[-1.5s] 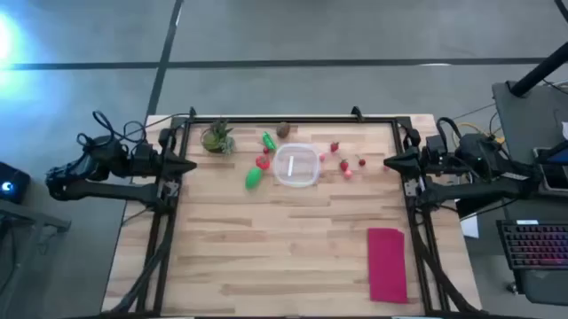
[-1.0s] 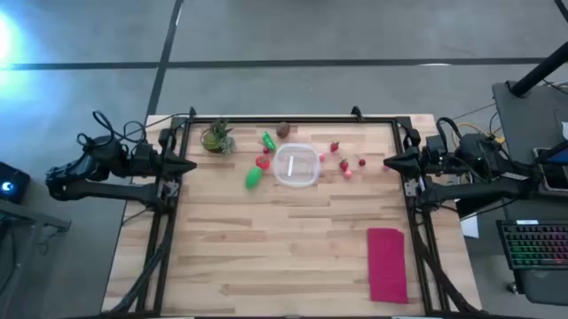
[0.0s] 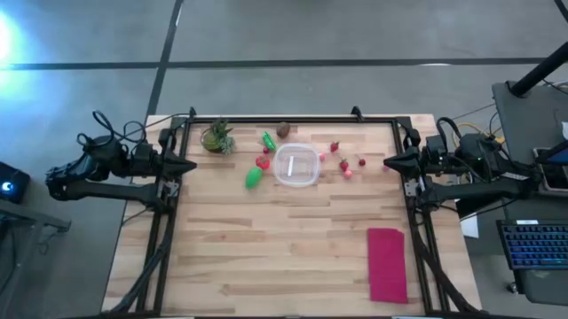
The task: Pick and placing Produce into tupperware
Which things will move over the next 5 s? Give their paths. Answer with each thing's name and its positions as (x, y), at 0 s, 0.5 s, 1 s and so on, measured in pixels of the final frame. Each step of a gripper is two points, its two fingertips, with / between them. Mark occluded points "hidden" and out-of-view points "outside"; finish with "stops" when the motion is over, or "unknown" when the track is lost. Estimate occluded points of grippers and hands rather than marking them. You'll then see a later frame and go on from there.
robot's left gripper: (206, 167)/(206, 167) (206, 167)/(206, 167) (206, 167)/(206, 167) (202, 150)/(202, 150) (207, 152)/(207, 152) (215, 142)/(215, 142) (222, 152)/(222, 152) (228, 164)/(228, 164) (236, 154)/(236, 154) stops
robot's right gripper: (383, 162)/(383, 162) (383, 162)/(383, 162) (381, 143)/(381, 143) (351, 135)/(351, 135) (358, 117)/(358, 117) (352, 131)/(353, 130) (379, 142)/(391, 136) (385, 166)/(397, 163) (380, 168)/(391, 169) (382, 167)/(393, 171) (385, 166)/(392, 169)

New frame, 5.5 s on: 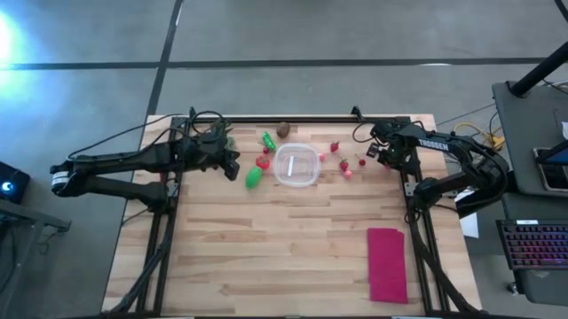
pink cherry: (387, 167) (367, 159) hidden hidden hidden hidden (308, 178) stops
robot's right gripper: (385, 166)/(389, 167) (365, 157)/(368, 158) (315, 151)/(319, 150) (307, 178)/(311, 174) (307, 171)/(316, 165) (345, 179)/(355, 173) (344, 178)/(354, 174) (344, 176)/(352, 173) (336, 169)/(341, 167) (302, 158)/(306, 156) (305, 168)/(313, 163)

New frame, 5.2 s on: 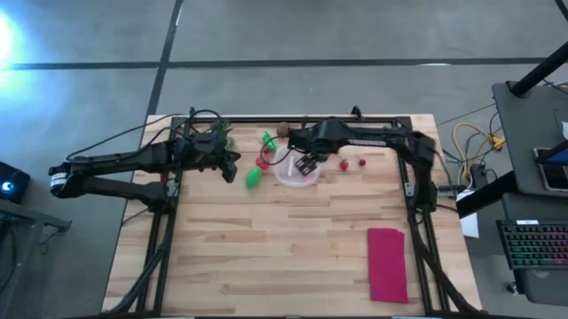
dark red cherry: (362, 162) (362, 162) hidden hidden hidden hidden hidden (307, 171) stops
robot's right gripper: (313, 161)/(322, 153) (354, 166)/(363, 161) (358, 165)/(368, 161) (359, 164)/(366, 161) (362, 162)/(365, 160) (320, 155)/(323, 154) (306, 170)/(311, 166) (330, 157)/(340, 151) (339, 168)/(350, 164) (340, 167)/(349, 164) (336, 163)/(341, 161)

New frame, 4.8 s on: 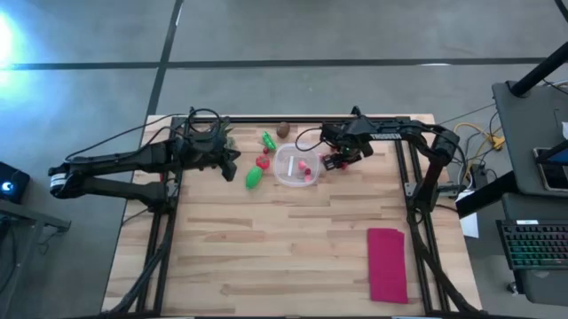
red strawberry: (343, 165) hidden (304, 165) stops
red strawberry: hidden hidden (335, 146) (335, 146) (335, 146) (335, 146) (334, 143) hidden hidden (301, 156) (305, 154)
robot's right gripper: (340, 165)/(346, 163) (308, 159)/(314, 156) (302, 163)/(310, 158) (332, 135)/(343, 130) (332, 145)/(342, 140) (331, 149)/(341, 146) (333, 148)/(338, 146) (313, 150)/(319, 148) (301, 153)/(310, 148) (332, 148)/(336, 138) (325, 151)/(325, 141)

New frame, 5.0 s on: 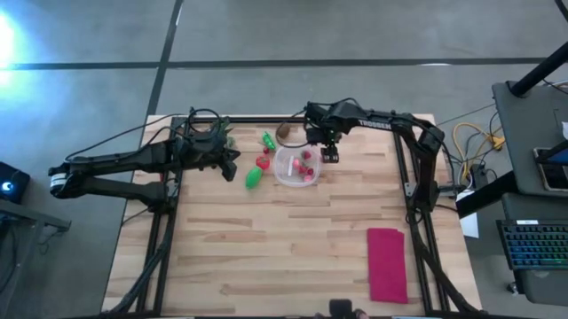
pink cherry: (321, 158) hidden hidden hidden hidden hidden hidden hidden hidden (301, 159) (301, 159)
robot's left gripper: (240, 152)/(240, 152) (240, 152)/(240, 152) (240, 152)/(240, 152) (240, 152)/(240, 152) (239, 151)/(239, 151) (239, 151)/(239, 151) (239, 151)/(239, 151) (239, 151)/(239, 151) (239, 151)/(239, 151) (238, 154)/(238, 154) (224, 145)/(224, 145)
robot's right gripper: (325, 151)/(325, 141) (322, 160)/(322, 149) (320, 161)/(321, 151) (320, 160)/(321, 153) (320, 163)/(321, 158) (322, 160)/(323, 157) (318, 155)/(319, 152) (306, 158)/(307, 154) (303, 155)/(307, 145) (297, 130)/(306, 126) (292, 120)/(301, 118)

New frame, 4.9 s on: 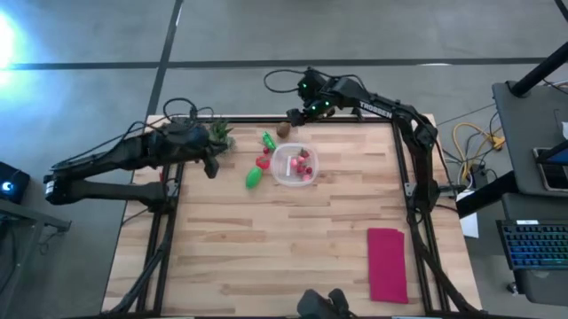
robot's left gripper: (226, 145)/(226, 145) (220, 148)/(220, 148) (230, 152)/(230, 152) (252, 164)/(252, 164) (247, 165)/(250, 168) (249, 163)/(258, 168) (250, 171)/(259, 177) (250, 165)/(258, 173) (250, 165)/(258, 173) (245, 175)/(257, 181) (244, 169)/(256, 173)
robot's right gripper: (295, 123)/(304, 121) (292, 112)/(302, 113) (296, 118)/(306, 118) (334, 123)/(344, 116) (367, 125)/(380, 120) (371, 133)/(384, 131) (363, 127)/(376, 124) (360, 128)/(373, 125) (356, 131)/(369, 127) (361, 126)/(372, 119) (363, 127)/(374, 120)

